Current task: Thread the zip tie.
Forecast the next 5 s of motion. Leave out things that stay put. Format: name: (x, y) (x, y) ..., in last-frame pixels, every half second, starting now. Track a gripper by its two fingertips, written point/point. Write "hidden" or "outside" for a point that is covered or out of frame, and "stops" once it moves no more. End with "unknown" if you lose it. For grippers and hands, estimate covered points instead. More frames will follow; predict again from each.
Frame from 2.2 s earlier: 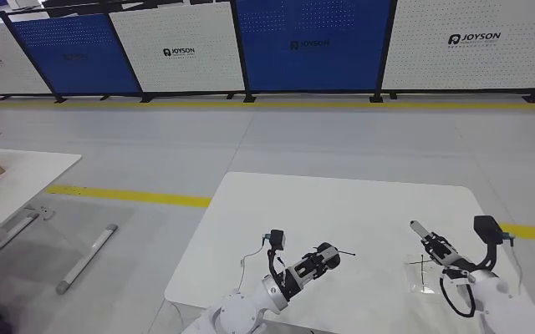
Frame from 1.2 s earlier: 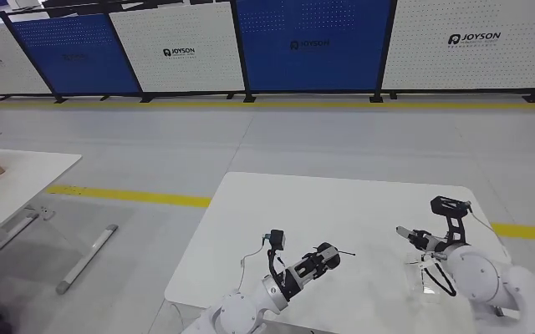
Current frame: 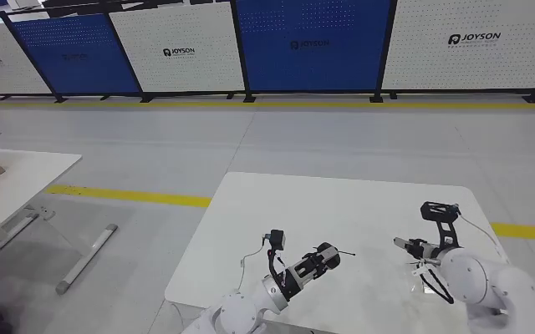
robot's right gripper: (393, 240)/(447, 250) (402, 253)/(458, 265) (396, 257)/(451, 267) (398, 262)/(454, 273) (404, 260)/(459, 274) (418, 264)/(445, 271) (412, 266)/(438, 272) (412, 269)/(435, 274) (414, 272)/(434, 276) (416, 272)/(427, 275) (422, 273)/(423, 273)

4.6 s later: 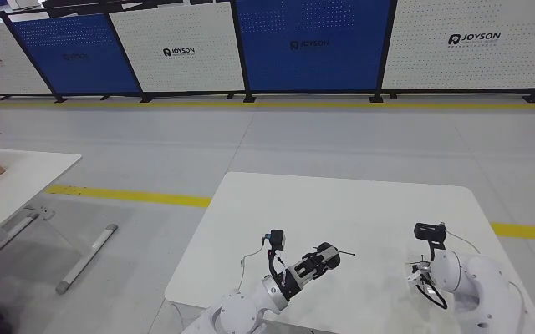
black zip tie: (422, 273) (421, 272) (424, 274) (431, 266) (420, 256) (421, 255) (419, 256) (417, 255) (418, 250) (407, 249) (396, 250)
robot's right gripper: (417, 272)/(426, 274) (422, 273)/(423, 273) (424, 275)/(424, 276) (430, 266)/(430, 266) (419, 256)/(419, 256) (414, 259)/(414, 259) (414, 256)/(414, 257) (414, 256)/(414, 257) (414, 247)/(415, 247) (404, 245)/(404, 246) (389, 249)/(389, 249)

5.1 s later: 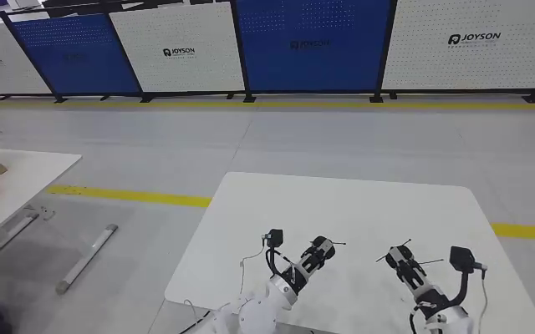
black zip tie: (329, 242) (329, 242) (328, 247) (326, 253) stops
black zip tie: (394, 250) (372, 245) (373, 245) (378, 244) (377, 246) (368, 248) (366, 249) stops
robot's left gripper: (332, 238)/(332, 238) (332, 238)/(332, 238) (330, 245)/(330, 244) (329, 249)/(329, 249) stops
robot's right gripper: (390, 247)/(390, 248) (368, 241)/(368, 241) (368, 241)/(368, 241) (372, 240)/(372, 240) (376, 241)/(376, 241) (362, 246)/(362, 246) (362, 246)/(362, 246) (362, 246)/(362, 246) (356, 243)/(356, 243) stops

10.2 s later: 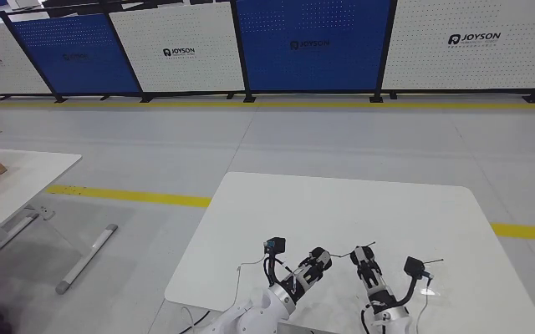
robot's right gripper: (355, 246)/(356, 246) (350, 246)/(350, 246) (357, 245)/(357, 245) (357, 246)/(357, 246) (354, 246)/(355, 246) (353, 246)/(353, 246) (347, 248)/(347, 248) (348, 247)/(348, 247) (342, 248)/(342, 248) (354, 247)/(354, 247) (354, 247)/(354, 247)

